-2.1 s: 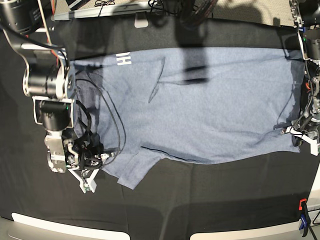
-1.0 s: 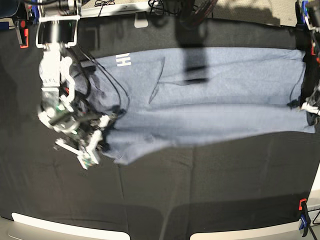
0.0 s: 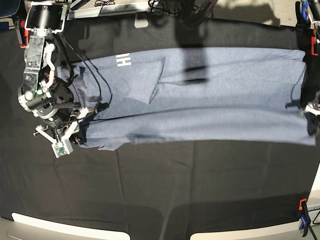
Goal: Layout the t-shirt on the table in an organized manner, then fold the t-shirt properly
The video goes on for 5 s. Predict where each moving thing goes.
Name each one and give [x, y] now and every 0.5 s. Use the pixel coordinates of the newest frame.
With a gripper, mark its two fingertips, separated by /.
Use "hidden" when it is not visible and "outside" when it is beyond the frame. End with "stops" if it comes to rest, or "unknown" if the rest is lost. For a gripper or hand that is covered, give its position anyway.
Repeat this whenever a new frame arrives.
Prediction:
blue t-shirt: [187, 97] [182, 87] [180, 86] stops
robot's left gripper: [312, 133]/[311, 134] [309, 105]/[309, 105] [315, 96]/[305, 98] [318, 102]/[308, 105] stops
robot's right gripper: [82, 142]/[81, 143] [83, 122]/[82, 122] [96, 133]/[83, 136] [117, 157]/[105, 161] [123, 146]/[111, 150] [115, 134]/[104, 138] [107, 138]/[97, 140] [101, 140]/[101, 141] [111, 135]/[111, 135] [131, 93]/[130, 93] [134, 98]/[120, 105]

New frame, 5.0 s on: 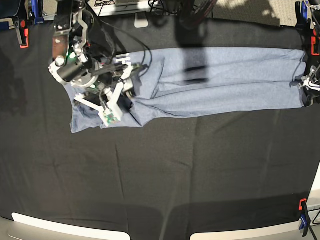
blue t-shirt: [181, 85] [181, 85] [181, 85] [181, 85] [181, 84] [181, 84] [181, 84] [181, 84] [181, 84] [183, 84] [190, 83]
robot's left gripper: [317, 102]/[306, 104] [316, 102]/[306, 104] [316, 102]/[306, 104] [316, 102]/[306, 104] [316, 102]/[306, 104] [316, 102]/[306, 104] [316, 102]/[306, 104] [317, 96]/[306, 99] [298, 85]/[290, 87] [290, 81]/[289, 81] [308, 84]/[307, 84]
robot's right gripper: [134, 98]/[120, 105] [109, 104]/[95, 107] [119, 108]/[107, 111] [113, 119]/[113, 119] [120, 103]/[120, 103] [147, 84]/[146, 84] [166, 78]/[154, 85] [147, 101]/[134, 108] [147, 101]/[134, 109] [147, 102]/[135, 110] [146, 111]/[133, 119]

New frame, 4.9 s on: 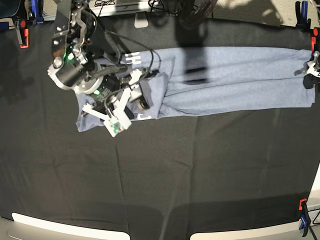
blue t-shirt: [190, 83] [190, 83] [190, 82] [185, 82] [170, 83] [158, 84] [156, 84] [154, 85] [154, 85] [154, 85] [160, 84]
robot's left gripper: [308, 86]/[307, 86] [309, 76]/[301, 79] [296, 76]/[295, 76] [300, 81]/[299, 81] [247, 82]/[246, 81] [197, 86]/[195, 86] [177, 96]/[163, 91] [187, 113]/[171, 107] [243, 122]/[229, 122] [247, 121]/[233, 120] [246, 119]/[232, 118]
robot's right gripper: [146, 110]/[133, 117] [146, 111]/[133, 118] [145, 111]/[132, 118] [95, 123]/[82, 127] [60, 127]/[47, 128] [61, 126]/[48, 128] [63, 126]/[50, 127] [56, 109]/[43, 111] [70, 95]/[61, 96] [89, 96]/[81, 97] [110, 94]/[104, 96]

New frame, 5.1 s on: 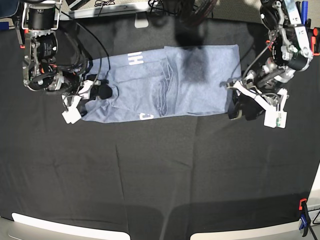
blue t-shirt: [162, 83] [170, 91] [202, 89] [205, 86] [207, 84] [209, 82] [210, 81] [210, 84] [214, 93] [221, 96] [225, 95]
robot's left gripper: [246, 117]/[232, 116] [249, 98]/[235, 96] [259, 89]/[245, 86] [313, 94]/[301, 96] [317, 89]/[306, 91] [297, 87]/[287, 87] [217, 54]/[217, 54] [228, 45]/[228, 45] [247, 81]/[247, 81] [246, 107]/[246, 107] [256, 112]/[256, 112]
robot's right gripper: [109, 95]/[106, 95] [122, 119]/[121, 119] [206, 114]/[204, 115] [232, 93]/[227, 98] [277, 85]/[270, 95] [216, 139]/[205, 147] [202, 143]/[202, 143] [199, 132]/[199, 132] [178, 109]/[177, 109] [197, 73]/[197, 73] [187, 86]/[186, 86]

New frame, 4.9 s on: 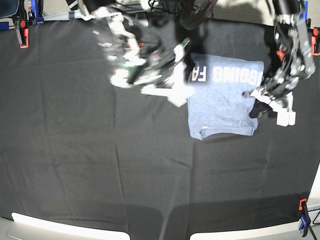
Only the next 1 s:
robot's left gripper: [251, 114]/[251, 114] [276, 70]/[276, 70] [279, 5]/[279, 5]
robot's right gripper: [193, 79]/[193, 79] [147, 72]/[146, 72] outside

